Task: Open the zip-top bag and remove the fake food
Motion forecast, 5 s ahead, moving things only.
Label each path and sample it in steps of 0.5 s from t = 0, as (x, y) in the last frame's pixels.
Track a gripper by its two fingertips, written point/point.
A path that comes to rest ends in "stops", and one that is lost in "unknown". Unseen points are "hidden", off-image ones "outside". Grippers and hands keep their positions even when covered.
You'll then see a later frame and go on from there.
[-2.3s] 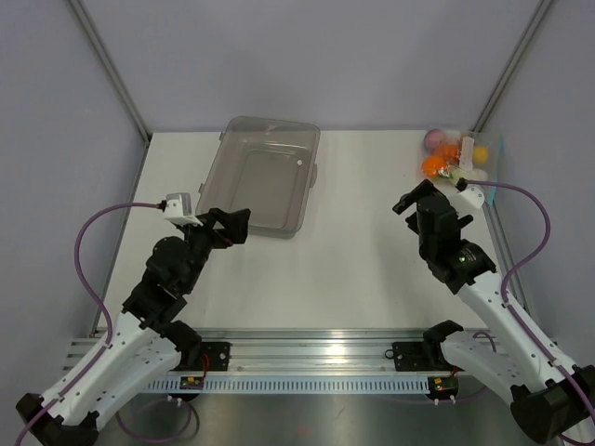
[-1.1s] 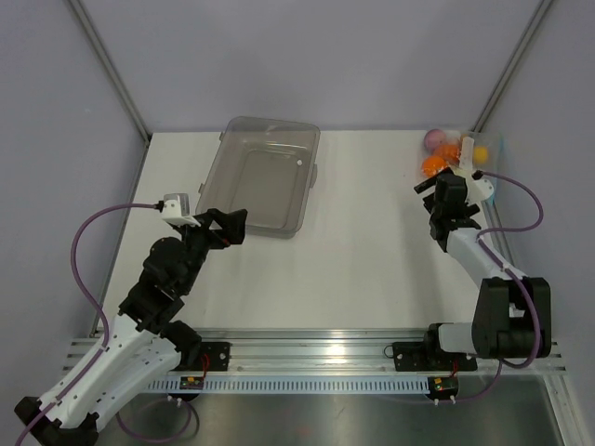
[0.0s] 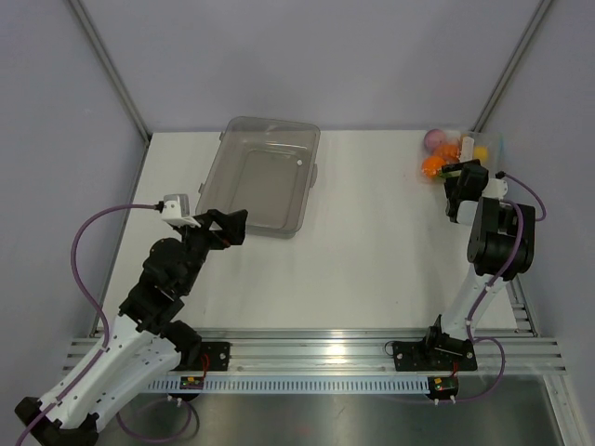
clear zip-top bag of fake food: (461, 159) (459, 157) (454, 153) (424, 162) (387, 182) (367, 197) (365, 206) (368, 210) stops
robot's left gripper: (215, 213)/(245, 210) (216, 213)/(246, 211) (217, 213)/(246, 211) (217, 213)/(247, 211) (218, 214)/(248, 211) (219, 214)/(249, 212) (225, 215)/(256, 215) (240, 212)/(269, 216) (251, 213)/(279, 219) (273, 193)/(304, 199) (289, 192)/(318, 202)
robot's right gripper: (448, 166)/(453, 192) (452, 155)/(456, 179) (451, 166)/(451, 166) (423, 171)/(423, 171) (382, 190)/(382, 190) (361, 208)/(361, 208) (352, 209)/(367, 222) (373, 199)/(393, 220) (409, 204)/(430, 228) (415, 212)/(432, 236) (411, 211)/(425, 234)

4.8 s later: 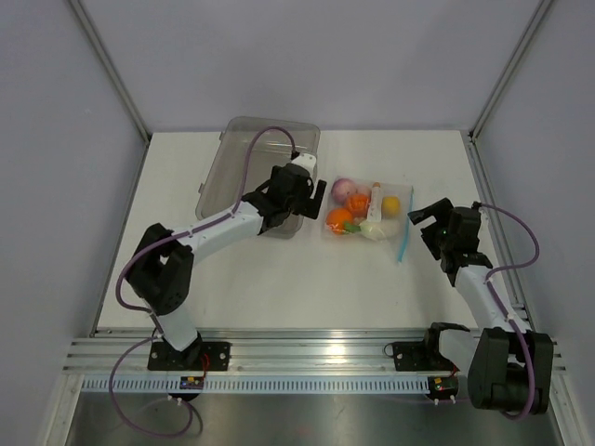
clear zip-top bag of fake food: (368, 211) (368, 211) (368, 211) (368, 211) (368, 211) (368, 211) (368, 209) (365, 208) (357, 207) (345, 205) (337, 205)
clear grey plastic bin: (260, 177) (258, 175) (241, 175) (206, 176) (191, 179) stops
robot's left gripper: (285, 195)/(315, 204) (294, 197)/(311, 203) (285, 194)/(286, 194) (252, 193)/(253, 193) (230, 198)/(259, 193) (253, 192)/(286, 195) (264, 201)/(298, 209) (295, 215)/(325, 234) (314, 224)/(342, 249) (320, 227)/(346, 253) (327, 225)/(351, 252)
robot's right gripper: (411, 214)/(425, 237) (410, 210)/(424, 234) (410, 210)/(424, 233) (409, 209)/(423, 232) (406, 211)/(420, 234) (401, 217)/(413, 240) (401, 222)/(403, 227) (405, 217)/(405, 217) (386, 218)/(386, 218) (367, 215)/(367, 215) (355, 215)/(355, 215)

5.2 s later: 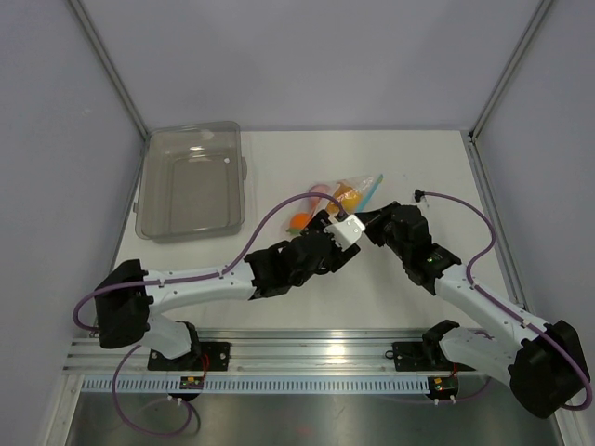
clear zip-top bag of fake food: (333, 205) (331, 205) (332, 206) (326, 196) (317, 200) (311, 201) (310, 201) (309, 202) (301, 201) stops
robot's left gripper: (327, 225)/(346, 245) (336, 235)/(343, 241) (334, 232)/(334, 232) (317, 218)/(317, 218) (292, 215)/(292, 215) (281, 210)/(281, 210) (280, 210)/(280, 210) (279, 211)/(279, 211) (266, 206)/(266, 206) stops
robot's right gripper: (355, 216)/(355, 216) (354, 216)/(354, 216) (350, 209)/(357, 219) (351, 204)/(370, 213) (345, 207)/(368, 205) (344, 197)/(363, 188) (339, 186)/(354, 174) (335, 178)/(342, 171) (337, 180)/(337, 180) (327, 178)/(338, 162) (323, 173)/(331, 161)

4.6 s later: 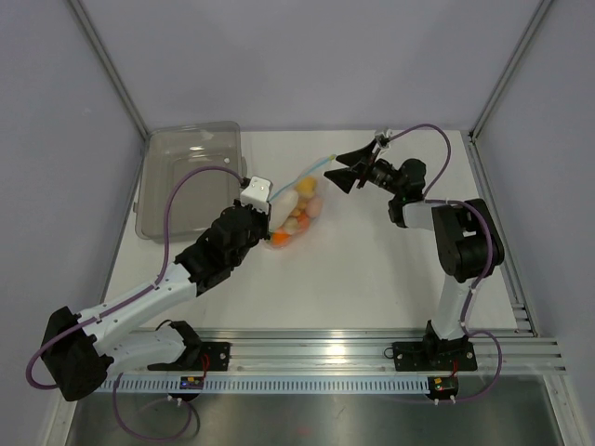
clear zip-top bag of fake food: (298, 203) (298, 204) (295, 208) (289, 218) (285, 232) (284, 234) (283, 234) (282, 234) (282, 236) (284, 238) (285, 240)
robot's left gripper: (269, 207)/(269, 207) (270, 208)/(270, 208) (263, 207)/(275, 211) (258, 203)/(283, 212) (276, 205)/(295, 216) (286, 208)/(297, 214) (289, 209)/(289, 209) (290, 208)/(290, 208) (295, 214)/(295, 214) stops
robot's right gripper: (325, 173)/(336, 158) (322, 172)/(329, 161) (321, 173)/(321, 173) (308, 188)/(308, 188) (300, 207)/(300, 207) (301, 211)/(301, 211) (299, 216)/(302, 212) (304, 232)/(321, 207) (315, 222)/(328, 198) (313, 222)/(320, 200) (311, 216)/(311, 216)

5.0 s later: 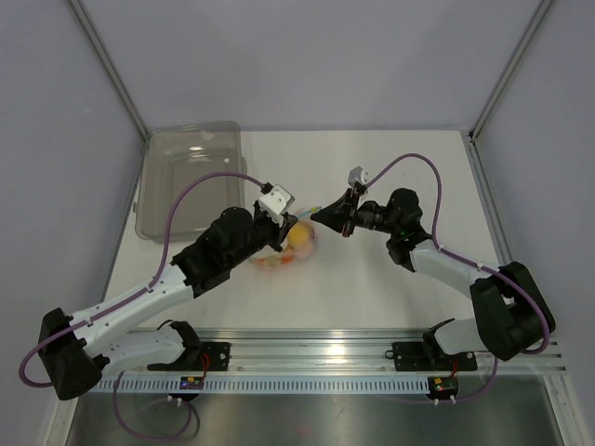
clear zip-top bag of fake food: (285, 240) (283, 241) (284, 241) (284, 242) (284, 242) (287, 241) (295, 238) (307, 232) (318, 228) stops
robot's left gripper: (297, 218)/(297, 218) (285, 204)/(307, 221) (297, 209)/(311, 223) (301, 212)/(309, 220) (305, 215)/(306, 216) (304, 214)/(306, 216) (304, 215)/(306, 216) (304, 215)/(305, 216) (303, 216)/(304, 217) (299, 216)/(300, 217) (289, 223)/(290, 224)
robot's right gripper: (311, 216)/(311, 216) (307, 220)/(307, 220) (305, 221)/(305, 221) (303, 223)/(303, 223) (303, 223)/(303, 223) (304, 222)/(304, 222) (319, 210)/(319, 210) (333, 201)/(333, 201) (350, 192)/(350, 192) stops

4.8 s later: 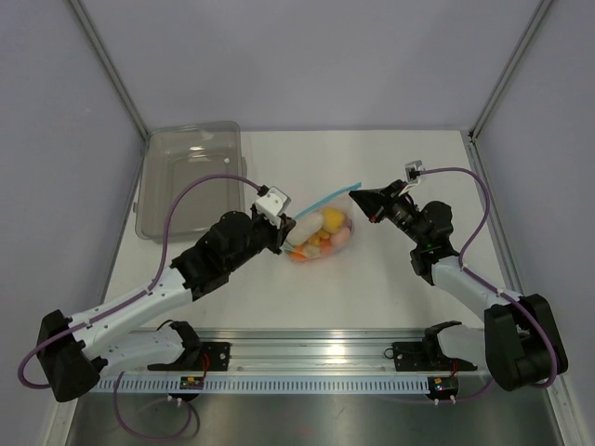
robot's left gripper: (293, 220)/(294, 221) (282, 230)/(284, 231) (271, 238)/(274, 240) (263, 229)/(282, 239) (270, 204)/(294, 214) (289, 204)/(300, 211) (296, 204)/(296, 204) (297, 205)/(297, 205) (298, 207)/(298, 208) (287, 201)/(303, 212) (294, 211)/(311, 230)
robot's right gripper: (352, 191)/(352, 191) (351, 192)/(351, 192) (351, 193)/(351, 193) (353, 191)/(353, 191) (351, 192)/(351, 192) (351, 192)/(351, 192) (346, 193)/(358, 188) (329, 200)/(346, 183) (308, 210)/(323, 190) (312, 203)/(312, 203) (309, 203)/(309, 203)

